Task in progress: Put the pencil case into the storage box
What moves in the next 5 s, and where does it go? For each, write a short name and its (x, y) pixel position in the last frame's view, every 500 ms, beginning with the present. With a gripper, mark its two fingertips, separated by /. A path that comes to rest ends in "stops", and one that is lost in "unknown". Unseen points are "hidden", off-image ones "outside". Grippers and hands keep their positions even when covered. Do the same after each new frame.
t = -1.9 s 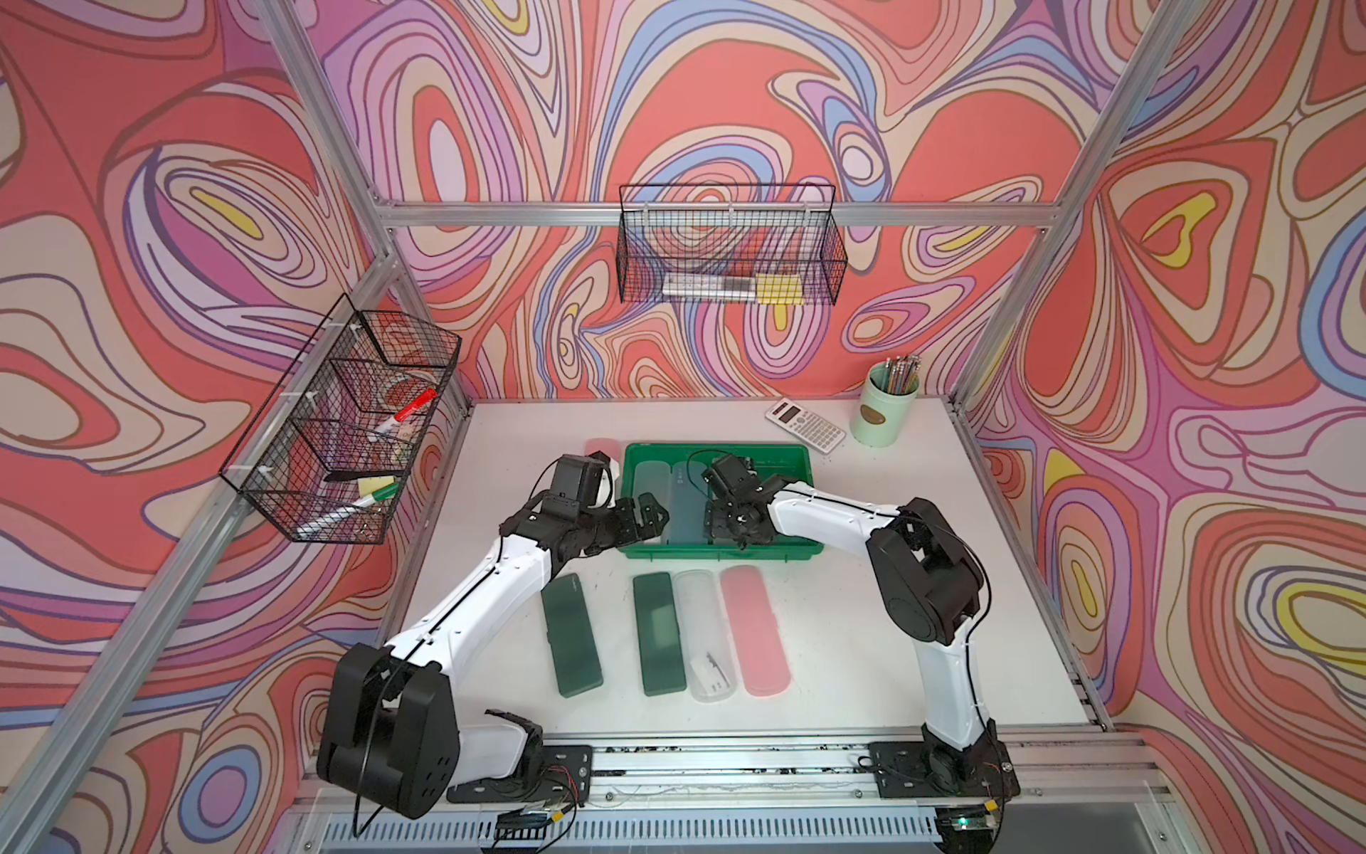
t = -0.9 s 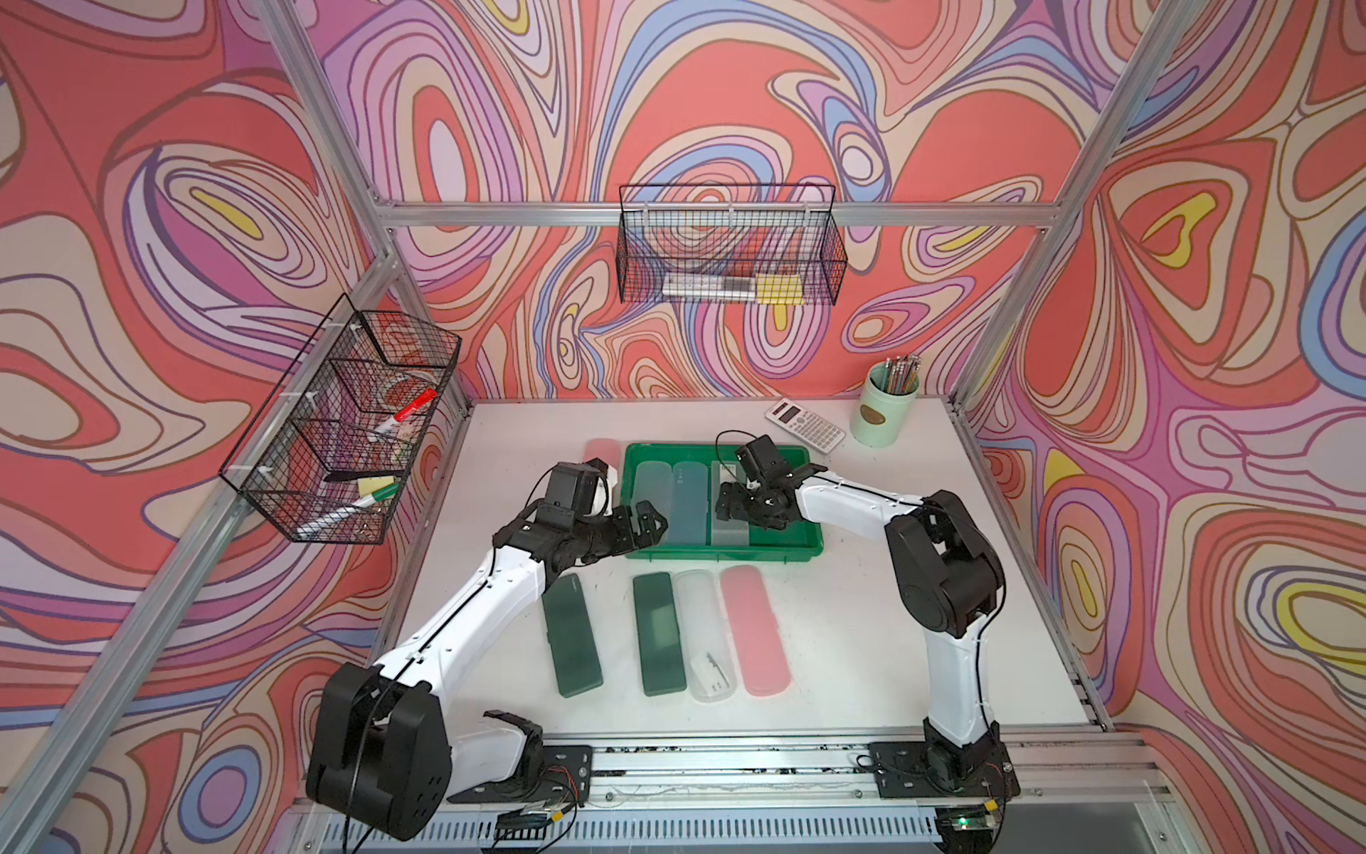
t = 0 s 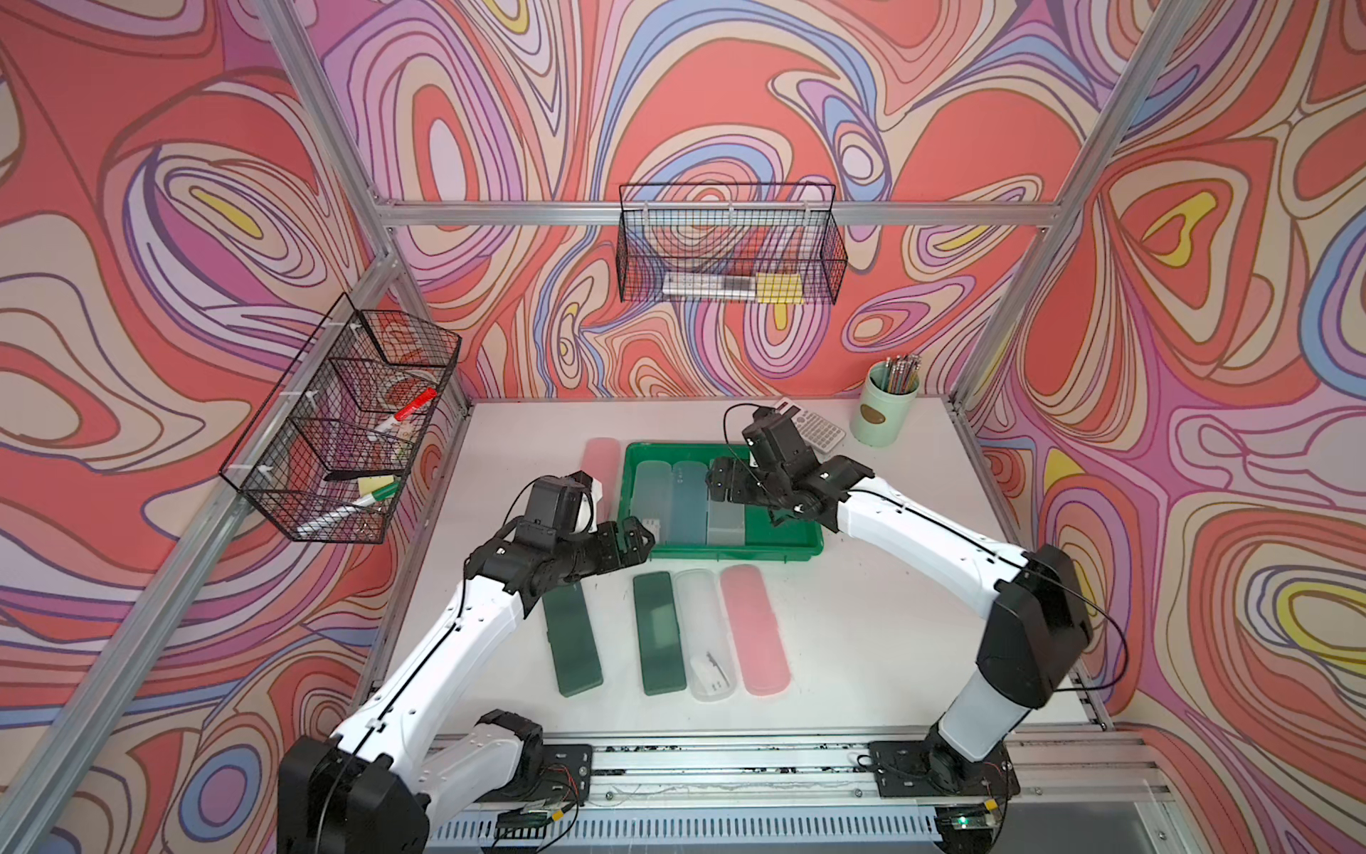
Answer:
pink pencil case: (753, 630) (753, 630) (753, 630) (753, 630) (753, 630) (753, 630) (753, 630) (757, 631) (763, 633) (771, 621) (773, 578)
robot's left gripper: (610, 551)/(654, 537) (612, 590)/(654, 573) (617, 610)/(661, 592) (618, 607)/(662, 588) (619, 605)/(662, 588) (617, 604)/(660, 587) (616, 605)/(659, 588) (610, 600)/(655, 584) (609, 598)/(655, 583) (607, 587)/(652, 573) (617, 558)/(663, 544)
robot's right gripper: (710, 480)/(756, 484) (740, 595)/(791, 593) (735, 645)/(786, 638) (745, 654)/(797, 646) (750, 658)/(802, 649) (743, 675)/(794, 663) (740, 677)/(789, 668) (745, 675)/(787, 668) (759, 694)/(802, 684) (765, 685)/(810, 671) (766, 657)/(812, 646)

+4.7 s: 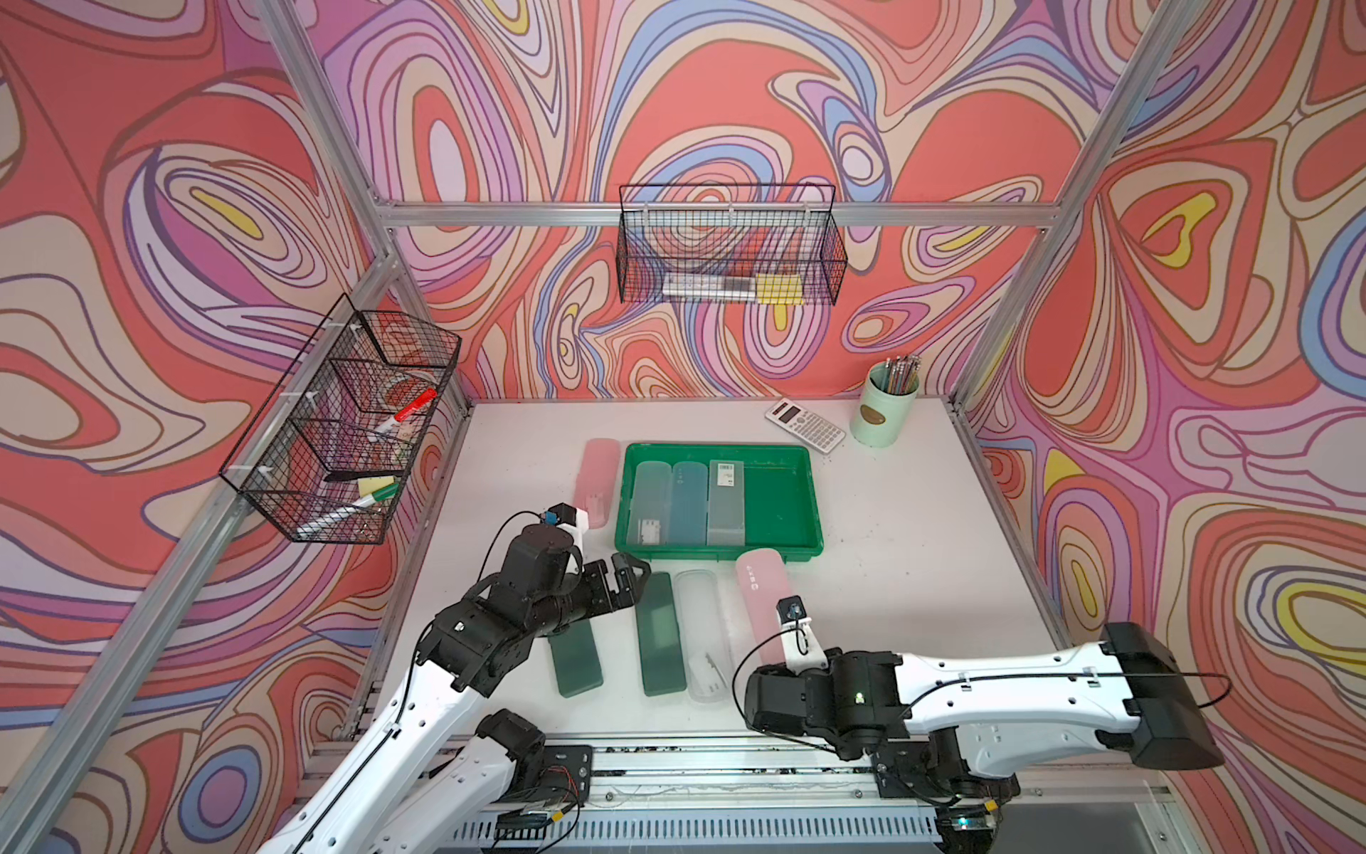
pink pencil case: (775, 613) (772, 554) (768, 495) stops
robot's left gripper: (606, 581)/(651, 566) (632, 532)/(678, 518) (661, 494)/(704, 480) (646, 503)/(690, 492) (629, 505)/(675, 494) (616, 540)/(662, 527) (609, 551)/(654, 538) (629, 555)/(671, 541) (630, 540)/(675, 530) (623, 530)/(666, 518) (638, 524)/(678, 511)
robot's right gripper: (767, 675)/(812, 663) (762, 616)/(808, 611) (752, 533)/(792, 533) (755, 529)/(792, 529) (751, 536)/(787, 536) (740, 527)/(782, 528) (745, 497)/(788, 500) (771, 520)/(813, 524) (756, 518)/(794, 522) (737, 512)/(775, 516) (739, 515)/(782, 520)

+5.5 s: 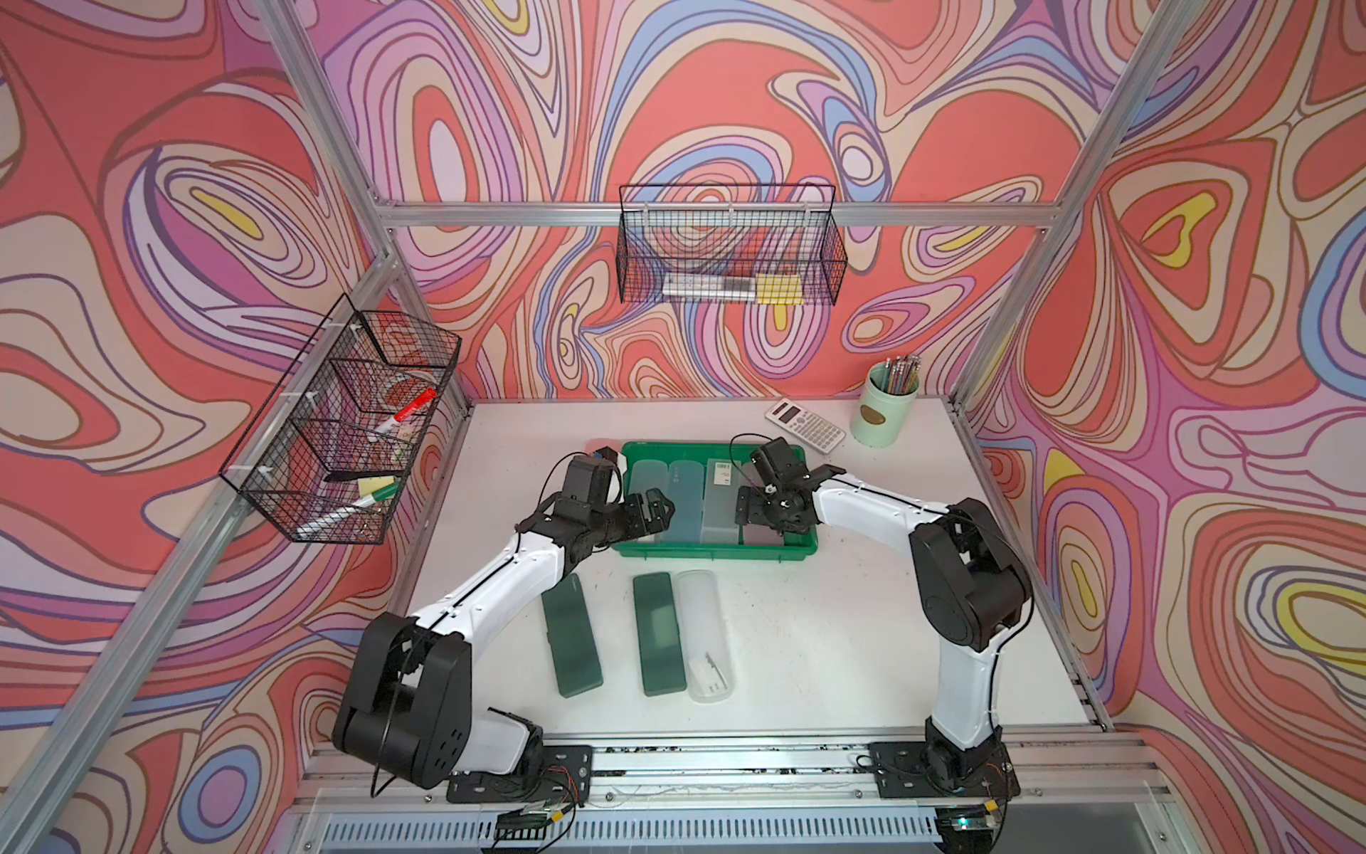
clear rounded pencil case: (704, 634) (704, 634) (704, 634) (704, 634) (704, 634) (704, 634) (713, 634) (732, 636) stops
robot's left gripper: (632, 516)/(673, 503) (610, 528)/(651, 511) (626, 532)/(664, 514) (601, 535)/(645, 518) (580, 593)/(625, 571) (580, 605)/(625, 582) (581, 606)/(625, 583) (583, 606)/(627, 583) (582, 606)/(626, 582) (573, 602)/(618, 578) (565, 599)/(611, 576)
robot's right gripper: (740, 513)/(782, 519) (736, 506)/(777, 511) (750, 482)/(792, 489) (722, 562)/(766, 560) (700, 614)/(745, 607) (691, 645)/(736, 635) (699, 643)/(745, 634) (725, 646)/(777, 634) (725, 678)/(778, 663) (720, 682)/(770, 668) (727, 679)/(767, 668)

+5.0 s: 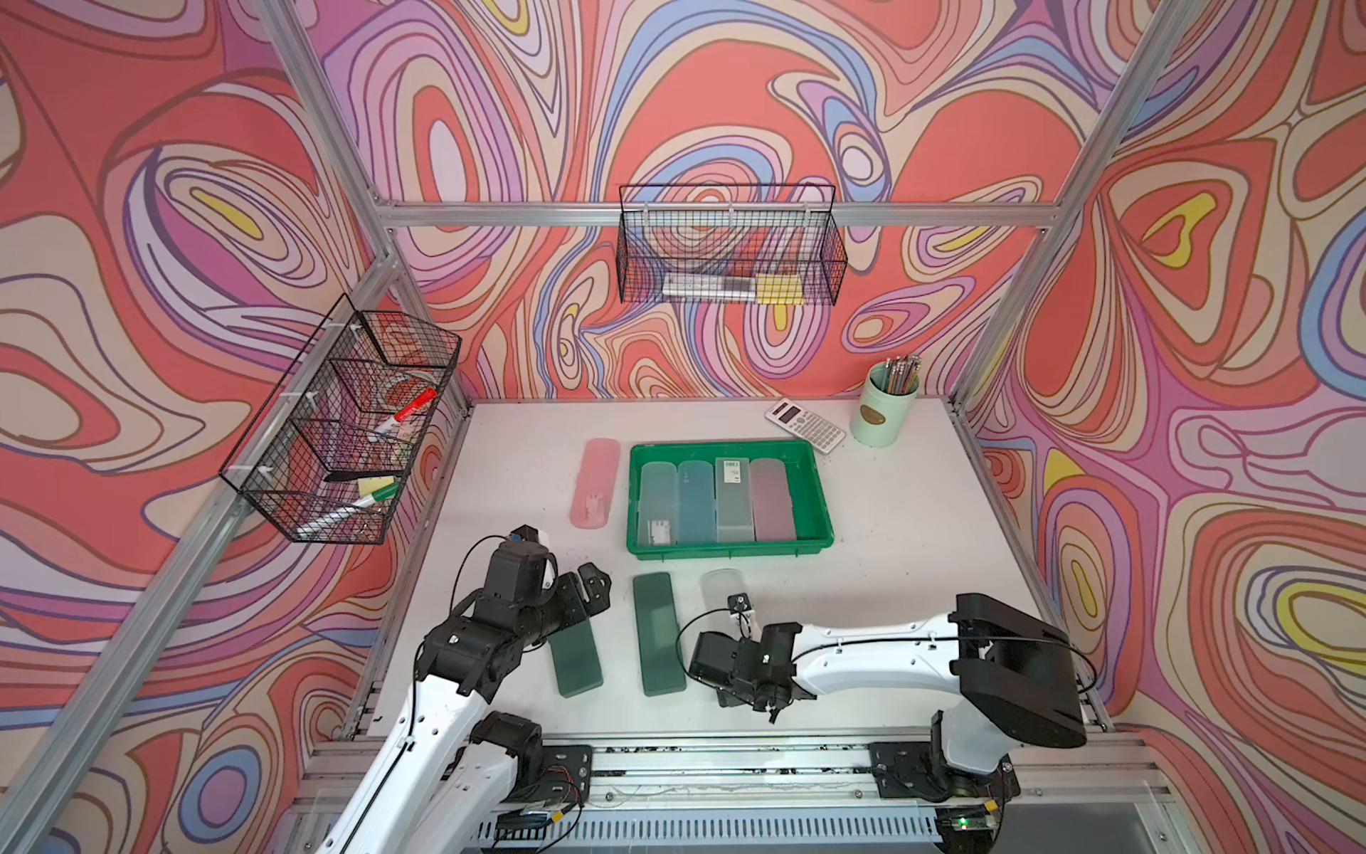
clear rounded pencil case: (732, 634) (734, 628) (745, 608) (708, 557) (671, 505) (657, 497) stops
robot's left gripper: (565, 599)/(611, 576) (577, 571)/(620, 561) (589, 552)/(628, 545) (616, 505)/(655, 493) (602, 477)/(638, 460) (589, 471)/(623, 453) (593, 471)/(627, 455) (590, 480)/(625, 464) (591, 550)/(626, 534) (579, 596)/(618, 573) (566, 599)/(607, 572)
robot's right gripper: (727, 679)/(767, 668) (728, 681)/(769, 666) (738, 667)/(780, 651) (700, 580)/(741, 572) (660, 532)/(698, 529) (647, 530)/(683, 530) (634, 527)/(678, 529) (640, 507)/(687, 510) (676, 565)/(730, 565) (649, 654)/(704, 643) (636, 676)/(690, 660)

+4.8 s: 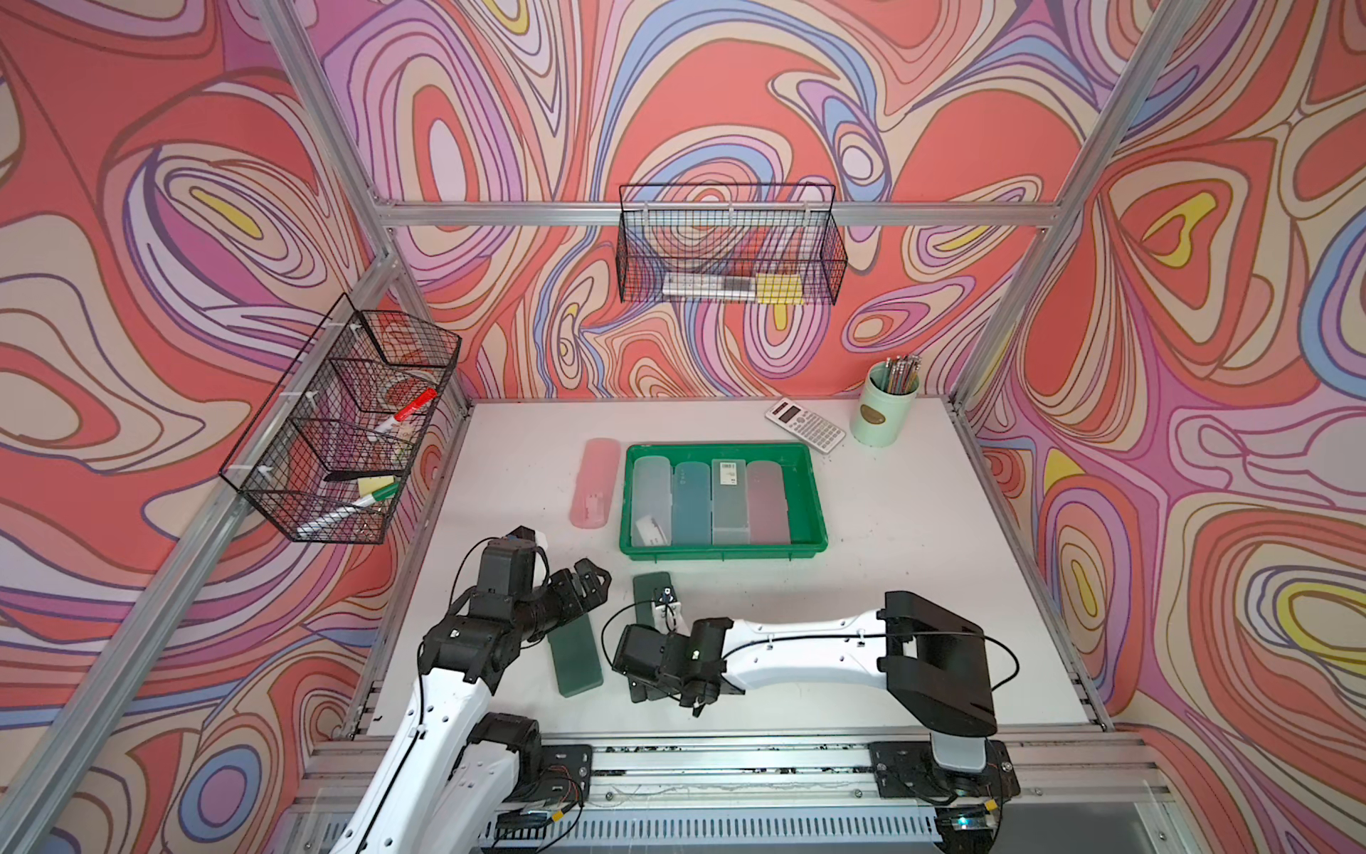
dark green pencil case with pale patch: (660, 632) (655, 632) (653, 632) (656, 629) (661, 620) (671, 588) (697, 514) (709, 482) (701, 492) (695, 499) (691, 502)
robot's left gripper: (568, 599)/(610, 573) (564, 593)/(606, 568) (562, 592)/(605, 567) (561, 589)/(604, 564) (551, 576)/(596, 552) (547, 559)/(591, 535) (579, 502)/(617, 479) (612, 487)/(646, 463) (612, 495)/(645, 472) (604, 492)/(638, 469) (591, 499)/(626, 476)
robot's right gripper: (639, 674)/(693, 660) (652, 680)/(703, 664) (651, 680)/(700, 658) (650, 681)/(690, 659) (667, 678)/(702, 659) (667, 655)/(703, 630) (696, 551)/(734, 542) (703, 519)/(737, 518) (690, 516)/(723, 516) (682, 525)/(715, 526) (670, 523)/(713, 523)

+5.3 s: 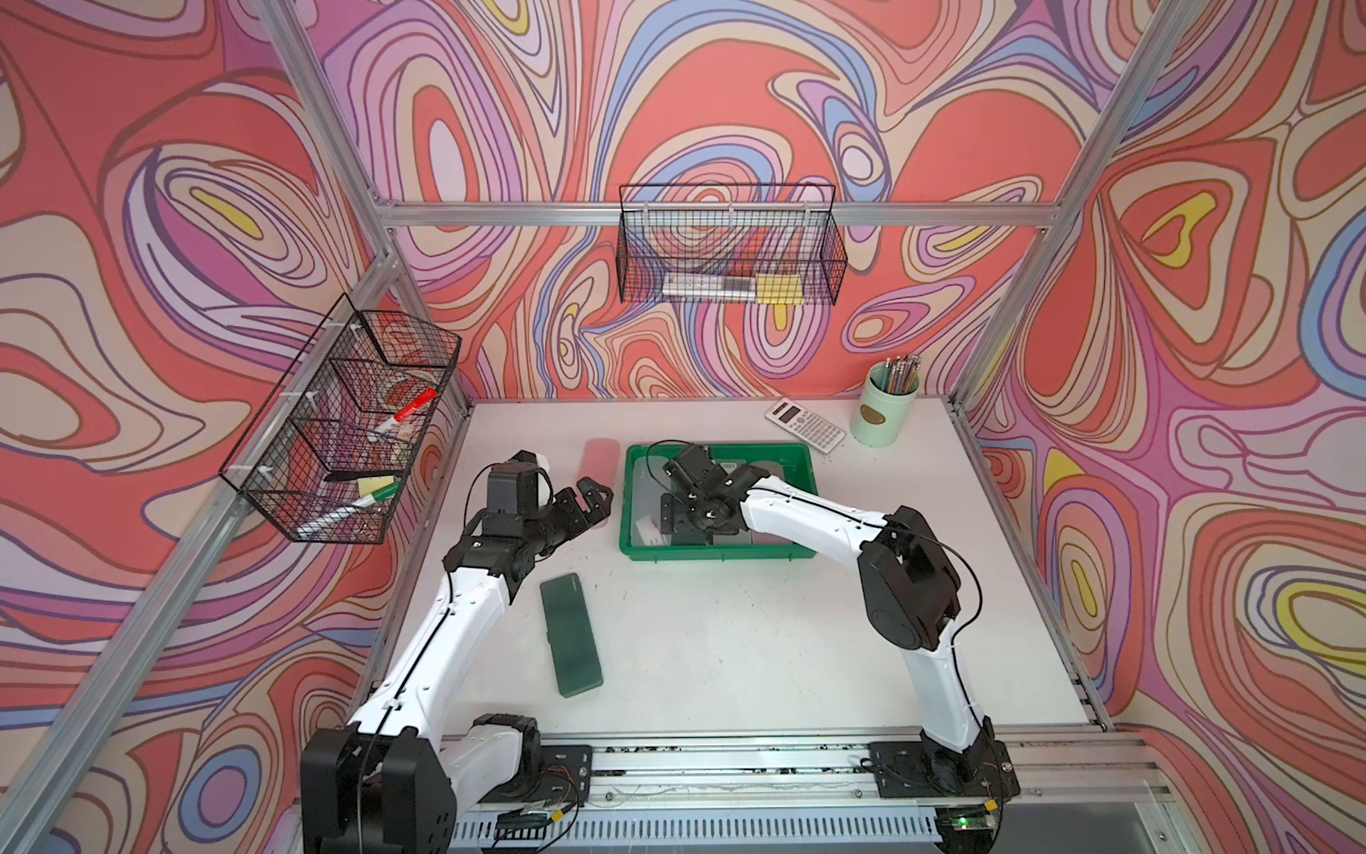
dark green pencil case: (570, 634) (570, 634) (571, 634) (574, 634) (585, 626) (593, 619) (593, 619) (595, 618) (604, 610) (618, 605) (610, 581)
robot's left gripper: (573, 516)/(610, 490) (552, 586)/(591, 553) (546, 643)/(591, 608) (568, 664)/(615, 633) (589, 618)/(637, 591) (507, 575)/(550, 535) (511, 571)/(552, 532) (511, 567)/(553, 528) (506, 561)/(548, 522) stops
robot's right gripper: (666, 520)/(711, 520) (683, 502)/(732, 503) (714, 534)/(764, 534) (723, 552)/(773, 552) (706, 572)/(755, 565) (621, 649)/(666, 618) (595, 674)/(639, 637) (603, 664)/(647, 634) (612, 654)/(646, 632) (629, 651)/(662, 627) (622, 628)/(657, 603)

